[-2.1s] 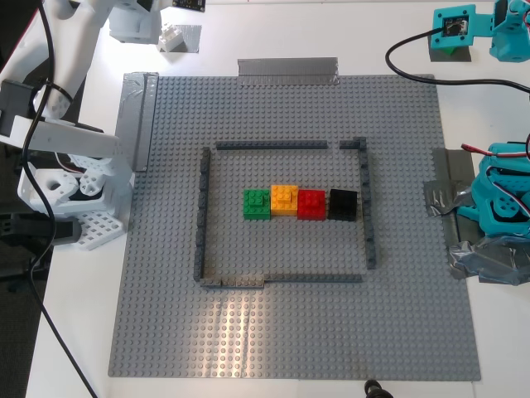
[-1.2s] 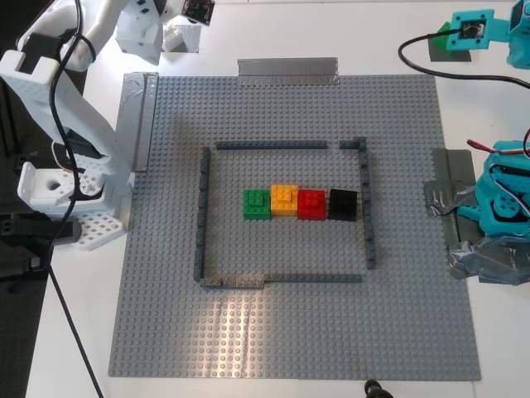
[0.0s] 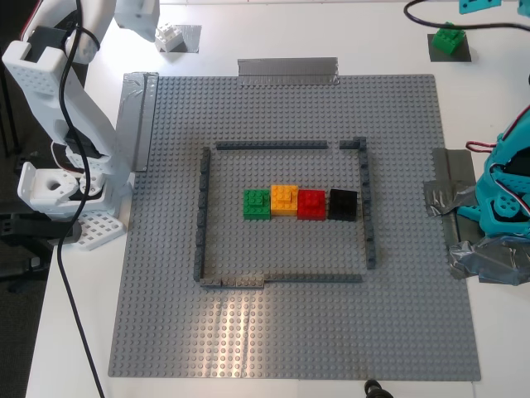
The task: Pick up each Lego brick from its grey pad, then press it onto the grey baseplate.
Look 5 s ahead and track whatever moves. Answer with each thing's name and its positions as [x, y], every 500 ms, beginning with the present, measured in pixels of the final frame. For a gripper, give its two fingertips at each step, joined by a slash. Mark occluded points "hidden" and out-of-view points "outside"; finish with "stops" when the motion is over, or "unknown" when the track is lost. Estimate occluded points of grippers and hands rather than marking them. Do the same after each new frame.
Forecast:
robot's left gripper: [517, 11]/[517, 11] [509, 16]/[508, 15] [493, 31]/[484, 25] [479, 36]/[464, 25] [468, 42]/[454, 31] [454, 32]/[440, 21] [453, 37]/[439, 27] [451, 36]/[437, 25] [451, 37]/[437, 26] [455, 37]/[442, 27] [455, 37]/[445, 29]
robot's right gripper: [154, 40]/[154, 40] [164, 35]/[164, 35] [167, 30]/[163, 20] [174, 31]/[168, 16] [171, 32]/[166, 16] [172, 37]/[166, 22] [173, 40]/[168, 25] [171, 38]/[166, 23] [173, 34]/[167, 20] [170, 34]/[165, 21] [170, 35]/[167, 28]

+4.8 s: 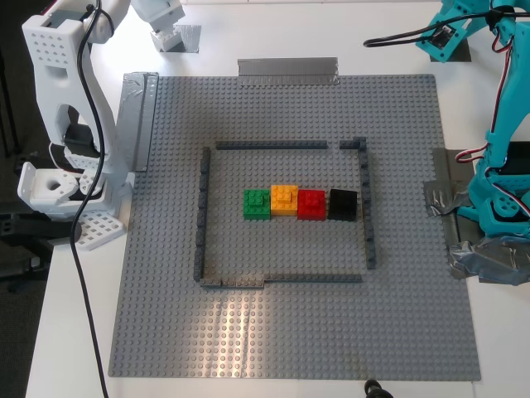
white Lego brick: [167, 38] [166, 36] [161, 38] [178, 18] [183, 77] [193, 140] [205, 185] [218, 201] [226, 204] stops
green Lego brick: hidden [452, 41] [463, 33] [437, 22] [378, 68] [340, 129] [317, 188] [297, 226] [298, 235] [301, 239] [293, 239]
robot's left gripper: [455, 37]/[444, 29] [455, 38]/[450, 33] [463, 31]/[458, 27] [438, 46]/[431, 42] [377, 56]/[372, 50] [349, 129]/[343, 124] [333, 190]/[325, 185] [304, 233]/[296, 230] [308, 236]/[299, 234] [305, 240]/[296, 240] [299, 245]/[290, 245]
robot's right gripper: [170, 34]/[166, 23] [169, 37]/[167, 30] [166, 36]/[164, 29] [184, 16]/[183, 8] [192, 71]/[196, 64] [176, 141]/[185, 139] [203, 190]/[211, 189] [210, 206]/[219, 206] [217, 210]/[225, 210] [223, 206]/[231, 206] [221, 207]/[242, 206]

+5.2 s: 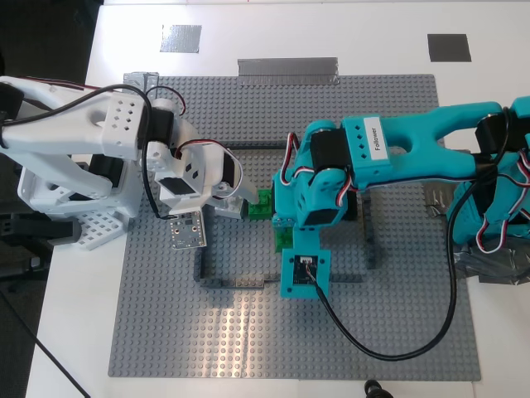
robot's left gripper: [292, 236]/[284, 236] [292, 235]/[284, 235] [293, 237]/[285, 237] [288, 232]/[280, 231] [291, 229]/[283, 229] [289, 231]/[281, 231] [291, 232]/[283, 232] [285, 230]/[277, 229] [285, 230]/[278, 229] [292, 230]/[282, 230] [292, 230]/[273, 229]
robot's right gripper: [229, 207]/[249, 205] [222, 203]/[237, 201] [217, 133]/[217, 133] [176, 52]/[176, 52] [141, 24]/[141, 23] [149, 17]/[149, 17] [162, 19]/[162, 19] stops

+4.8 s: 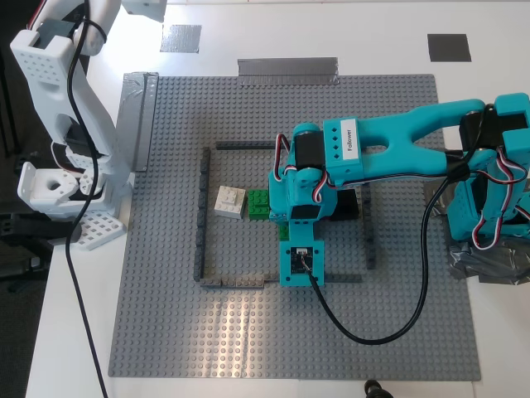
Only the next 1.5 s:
robot's left gripper: [292, 229]/[282, 229] [283, 226]/[260, 225] [292, 193]/[269, 190] [341, 58]/[341, 58]

